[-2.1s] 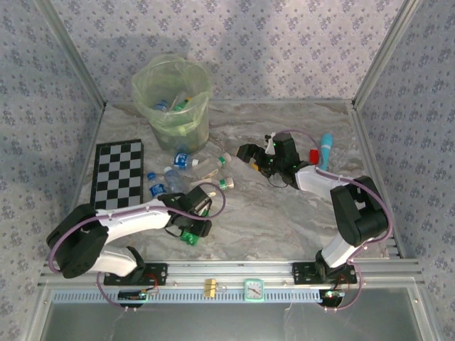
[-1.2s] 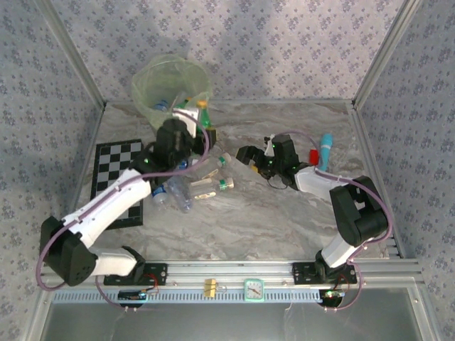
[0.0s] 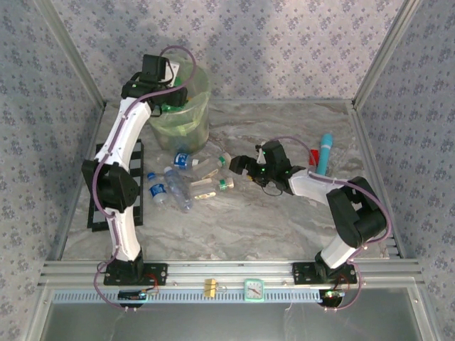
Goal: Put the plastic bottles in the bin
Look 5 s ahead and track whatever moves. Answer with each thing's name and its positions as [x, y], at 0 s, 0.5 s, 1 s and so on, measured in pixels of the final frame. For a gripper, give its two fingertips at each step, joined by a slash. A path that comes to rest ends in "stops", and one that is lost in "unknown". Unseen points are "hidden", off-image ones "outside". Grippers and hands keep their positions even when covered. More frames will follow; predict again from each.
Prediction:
clear bottle with green neck band 1: [211, 188] [211, 188] [211, 189] [211, 190] [211, 192] [213, 192] [213, 185] [212, 175] [210, 165] [208, 158] [201, 107]
robot's left gripper: [164, 91]/[181, 95] [158, 93]/[185, 96] [166, 152]/[189, 147] [160, 175]/[179, 163] [165, 173]/[184, 161] [165, 173]/[184, 161] [176, 174]/[194, 162] [187, 169]/[202, 156] [199, 164]/[208, 155] [201, 149]/[210, 143] [198, 83]/[210, 83]
robot's right gripper: [231, 166]/[247, 175] [221, 171]/[240, 175] [207, 177]/[223, 168] [205, 192]/[220, 180] [211, 204]/[222, 191] [215, 205]/[222, 195] [218, 205]/[224, 198] [216, 188]/[223, 183] [210, 186]/[215, 183] [207, 186]/[222, 176] [228, 171]/[246, 164]

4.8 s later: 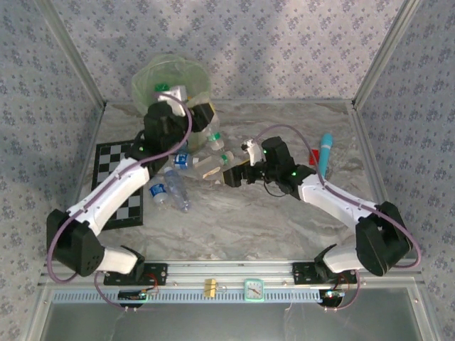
clear bottle with green neck band 1: [209, 124] [186, 75] [185, 79] [188, 87] [192, 94] stops
clear bottle with green neck band 2: [213, 165] [213, 165] [213, 165] [213, 165] [213, 165] [213, 165] [213, 165] [213, 165] [213, 163] [216, 153] [224, 135]
robot's left gripper: [200, 108]/[211, 106] [179, 51]/[193, 54] [173, 67]/[187, 70] [170, 77]/[193, 79] [168, 82]/[194, 84] [196, 141]/[217, 145] [208, 152]/[229, 160] [203, 157]/[223, 167] [204, 164]/[219, 173] [208, 165]/[218, 171] [216, 143]/[228, 148]
robot's right gripper: [223, 174]/[240, 166] [231, 168]/[251, 163] [234, 166]/[254, 161] [238, 169]/[259, 164] [238, 170]/[259, 167] [248, 160]/[269, 163] [257, 160]/[277, 167] [262, 161]/[282, 170] stops

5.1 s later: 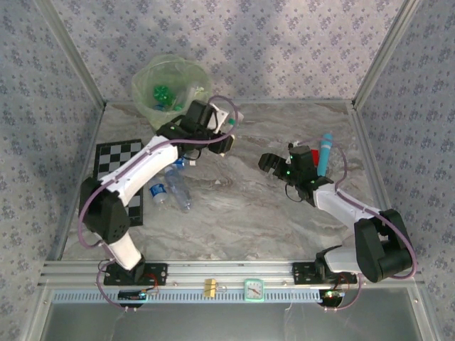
clear bottle with green neck band 2: [225, 132] [184, 93] [153, 64] [160, 81] [167, 98] stops
blue-label bottle with blue cap: [158, 190] [158, 190] [158, 190] [158, 190] [158, 190] [158, 190] [158, 190] [158, 190] hidden hidden [173, 169]
robot's left gripper: [217, 137]/[228, 142] [188, 88]/[202, 92] [138, 70]/[153, 70] [146, 83]/[159, 82] [156, 93]/[178, 95] [136, 88]/[166, 87] [138, 163]/[163, 154] [145, 197]/[165, 185] [154, 200]/[171, 190] [158, 199]/[170, 192] [170, 180]/[182, 175]
robot's right gripper: [263, 159]/[282, 168] [251, 160]/[268, 166] [243, 162]/[260, 165] [243, 164]/[262, 167] [244, 164]/[262, 167] [244, 164]/[263, 167] [240, 161]/[258, 164] [235, 161]/[253, 164] [235, 161]/[253, 164] [235, 161]/[253, 164] [235, 155]/[253, 158]

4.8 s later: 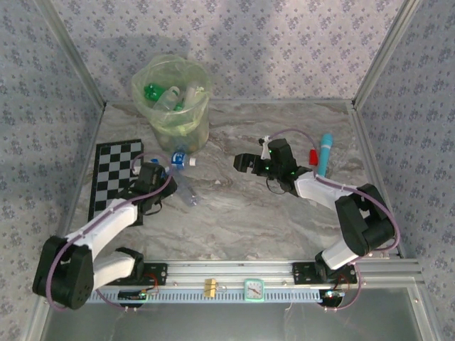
blue-label bottle with blue cap: [161, 178] [193, 156] [200, 106] [181, 74] [177, 80] [181, 82] stops
unlabelled clear bottle with white cap: [182, 187] [182, 187] [182, 187] [182, 187] [182, 187] [182, 187] [182, 187] [182, 187] [182, 187] [181, 187] [173, 175]
robot's left gripper: [159, 190]/[171, 183] [189, 166]/[202, 166] [200, 111]/[213, 117] [170, 82]/[185, 84] [169, 92]/[184, 94] [158, 91]/[183, 91] [159, 135]/[182, 129] [164, 195]/[185, 182] [177, 202]/[198, 190] [180, 200]/[195, 193] [176, 192]/[187, 187]
robot's right gripper: [236, 160]/[254, 164] [232, 146]/[250, 149] [234, 146]/[251, 149] [233, 147]/[251, 149] [235, 149]/[253, 150] [235, 150]/[253, 151] [231, 153]/[250, 155] [230, 154]/[248, 156] stops

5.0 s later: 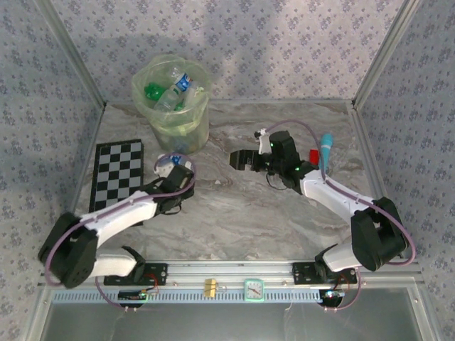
unlabelled clear bottle with white cap: [173, 175] [148, 124] [145, 98] [157, 88] [164, 83] [162, 86] [160, 85] [159, 83] [163, 82] stops
robot's left gripper: [176, 191]/[186, 186] [144, 149]/[155, 146] [154, 96]/[165, 96] [161, 96]/[171, 96] [156, 97]/[175, 94] [145, 89]/[171, 85] [144, 94]/[166, 90] [127, 98]/[152, 97] [117, 112]/[145, 104] [136, 169]/[153, 152] [156, 178]/[169, 157]
robot's right gripper: [230, 158]/[248, 158] [217, 167]/[232, 161] [215, 170]/[230, 162] [217, 170]/[231, 158] [218, 168]/[233, 156] [218, 170]/[233, 158] [218, 171]/[234, 160] [217, 168]/[233, 158] [216, 170]/[232, 159] [214, 172]/[230, 161] [212, 176]/[228, 164]

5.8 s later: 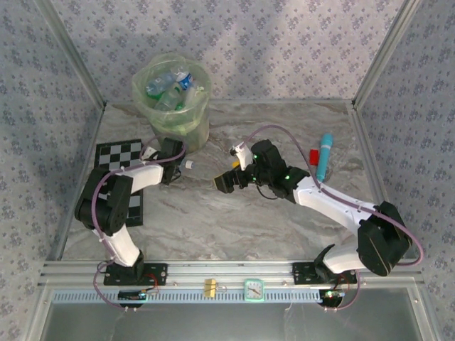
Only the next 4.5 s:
blue-label bottle with white cap: [173, 160] [170, 163] [168, 165] [142, 145] [138, 95] [166, 70] [179, 82] [181, 91] [184, 94] [184, 94]
robot's left gripper: [166, 174]/[176, 153] [166, 174]/[173, 158] [166, 172]/[172, 159] [140, 152]/[150, 141] [121, 96]/[135, 88] [167, 72]/[179, 67] [176, 87]/[189, 83] [172, 93]/[193, 86] [162, 78]/[184, 71] [126, 59]/[152, 51]

